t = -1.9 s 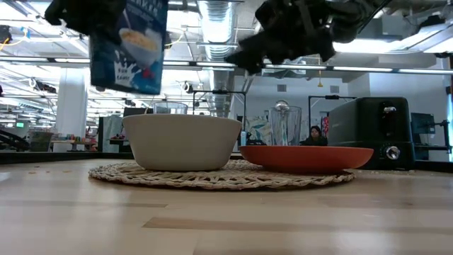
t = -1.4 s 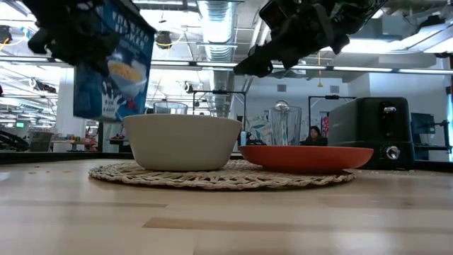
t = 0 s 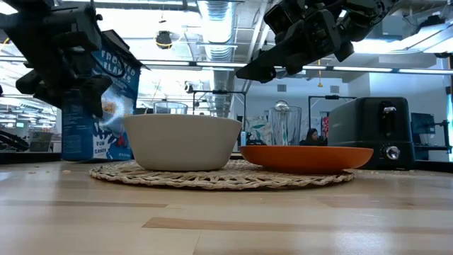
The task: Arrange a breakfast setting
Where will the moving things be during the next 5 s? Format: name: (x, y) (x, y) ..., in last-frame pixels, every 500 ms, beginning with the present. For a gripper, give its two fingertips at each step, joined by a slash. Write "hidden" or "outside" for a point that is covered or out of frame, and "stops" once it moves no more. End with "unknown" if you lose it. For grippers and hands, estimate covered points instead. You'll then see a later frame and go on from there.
robot's left gripper: (75, 111)/(100, 115) (73, 115)/(97, 117) (69, 119)/(91, 117) (84, 109)/(99, 100) (85, 100)/(95, 83) (121, 63)/(120, 33) (162, 51)/(157, 24) (203, 53)/(203, 25) (250, 44)/(267, 8) (247, 59)/(278, 15) (244, 35)/outside
robot's right gripper: (257, 60)/(236, 74) (257, 60)/(236, 74) (257, 60)/(236, 74) (258, 61)/(237, 75) (258, 61)/(237, 75) (257, 54)/(241, 68) (293, 26)/(276, 45) outside/(300, 31) outside/(358, 9) outside outside

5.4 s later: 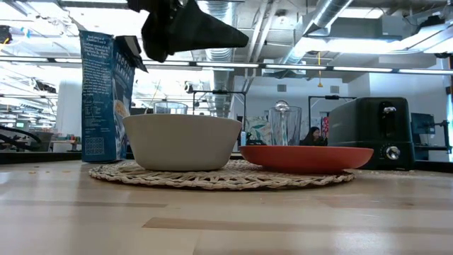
bagel slice: hidden hidden hidden hidden hidden hidden hidden hidden hidden (352, 107) (352, 90)
robot's left gripper: (249, 40)/outside (252, 46)/outside (253, 54)/(287, 16) (241, 72)/(270, 53) (239, 86)/(264, 75) (265, 68)/(293, 50) (264, 75)/(290, 60) stops
robot's right gripper: outside outside (360, 46)/(373, 53) (349, 78)/(363, 80) (348, 93)/(357, 93) (346, 104)/(358, 103) (349, 108)/(358, 107) (348, 112)/(356, 111) (354, 112)/(357, 111) (354, 99)/(357, 99) (353, 75)/(356, 75)

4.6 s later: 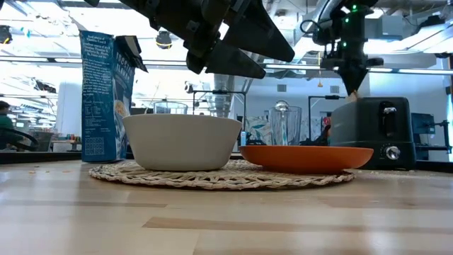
bagel slice: (352, 107) (352, 86) (341, 69) (329, 53) (318, 84) (306, 115) (297, 140) hidden hidden hidden hidden
robot's left gripper: (264, 74)/(291, 59) (264, 74)/(291, 59) (264, 72)/(291, 56) (266, 67)/(294, 49) (249, 43)/(274, 26) stops
robot's right gripper: (353, 94)/(356, 94) (352, 70)/(356, 70) (344, 41)/(347, 43) (333, 38)/(334, 41) (312, 70)/(313, 74) (300, 104)/(301, 108) (299, 133)/(300, 136) (303, 150)/(305, 154) (306, 112)/(309, 125) (358, 64)/(346, 87) outside/(423, 72)

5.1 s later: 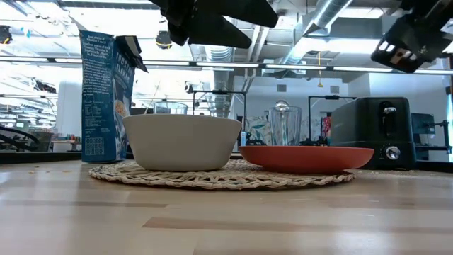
robot's left gripper: (250, 44)/(275, 25) (252, 42)/(277, 22) (252, 44)/(277, 23) (252, 44)/(277, 23) (251, 44)/(277, 23) (251, 44)/(277, 24) (251, 44)/(277, 23) (251, 44)/(277, 23) (251, 44)/(277, 23) (252, 43)/(277, 24) (237, 33)/(255, 13)
robot's right gripper: outside/(422, 63) outside outside outside outside outside outside outside outside outside (402, 14)/(380, 40)

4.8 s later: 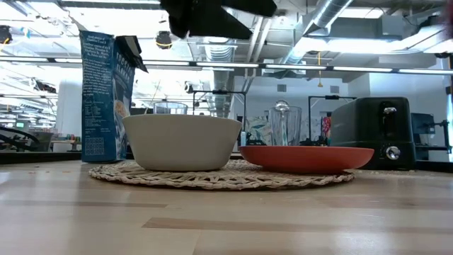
red apple: hidden (314, 52) (287, 59) (264, 84) (244, 120) (240, 142) (239, 145) stops
robot's left gripper: (251, 34)/(274, 13) (201, 62)/(210, 42) (183, 75)/(187, 56) (154, 56)/(140, 29) (135, 72)/(119, 51) (135, 72)/(120, 52) (134, 73)/(119, 52) (135, 73)/(119, 52) (135, 73)/(119, 52) (136, 72)/(122, 53) (138, 70)/(128, 45)
robot's right gripper: outside (320, 48)/(318, 59) (285, 58)/(291, 68) (257, 68)/(266, 76) (238, 112)/(248, 115) (242, 139)/(250, 138) (237, 139)/(247, 138) (238, 134)/(247, 133) (242, 109)/(249, 112) (255, 62)/(261, 71) (299, 58)/(304, 72)

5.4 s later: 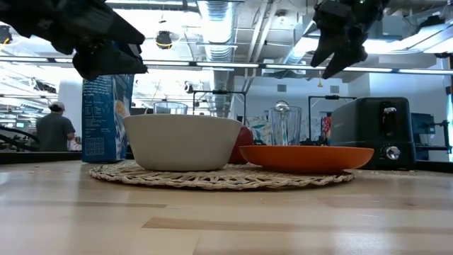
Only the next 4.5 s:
metal spoon: (283, 127) (283, 127) (283, 127) (283, 127) (282, 127) (281, 124) (280, 119) (278, 104) (273, 72) (258, 49)
robot's left gripper: (147, 70)/(145, 44) (148, 71)/(147, 45) (148, 71)/(147, 46) (148, 73)/(146, 49) (147, 74)/(146, 51) (147, 74)/(146, 51) (147, 74)/(146, 51) (147, 74)/(146, 51) (157, 71)/(163, 49) (191, 58)/(209, 47)
robot's right gripper: (311, 66)/(323, 78) (286, 74)/(302, 83) (282, 99)/(298, 105) (271, 102)/(285, 108) (274, 103)/(283, 107) (275, 104)/(278, 105) (272, 103)/(273, 104) (271, 84)/(272, 85) (272, 43)/(273, 44) (258, 12)/(259, 14)

